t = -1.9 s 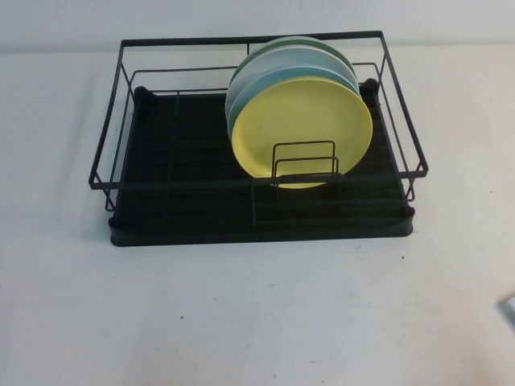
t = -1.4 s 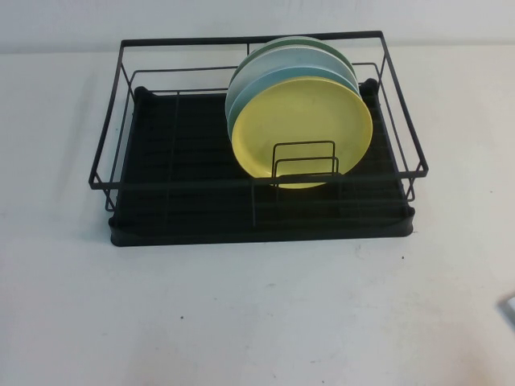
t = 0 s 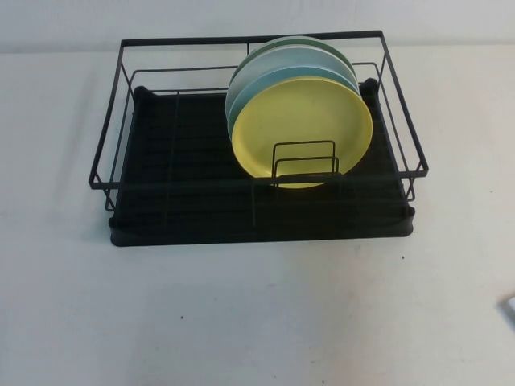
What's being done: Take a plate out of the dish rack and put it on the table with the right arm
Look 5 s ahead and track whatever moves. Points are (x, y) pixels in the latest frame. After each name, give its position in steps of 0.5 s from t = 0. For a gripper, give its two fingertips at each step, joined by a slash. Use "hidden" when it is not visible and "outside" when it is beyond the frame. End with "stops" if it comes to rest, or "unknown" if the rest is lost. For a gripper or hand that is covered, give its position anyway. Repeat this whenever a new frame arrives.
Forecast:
yellow plate: (302, 132) (302, 132) (302, 132) (302, 132) (300, 132) (298, 133) (297, 117) (296, 102) (295, 86) (294, 33) (325, 144)
robot's right gripper: outside (436, 74)/(436, 74) (343, 85)/(351, 75) (323, 99)/(333, 79) (323, 92)/(331, 72) (314, 100)/(321, 79) (314, 99)/(321, 80) (319, 87)/(321, 81) (327, 38)/(329, 33) outside (404, 111)/(408, 111)

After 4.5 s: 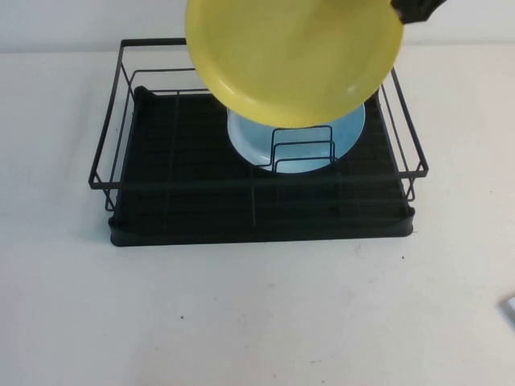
yellow plate: (294, 33) (325, 144) (306, 271) (299, 281) (303, 284) (303, 287) (301, 296) stops
robot's right gripper: outside (404, 111)/(408, 111) (380, 264)/(384, 265) (360, 279)/(364, 280) (364, 278)/(367, 279) (363, 283)/(367, 285) (347, 252)/(373, 261) (408, 195)/(411, 195) (491, 261)/(491, 261) (511, 261)/(511, 261) outside

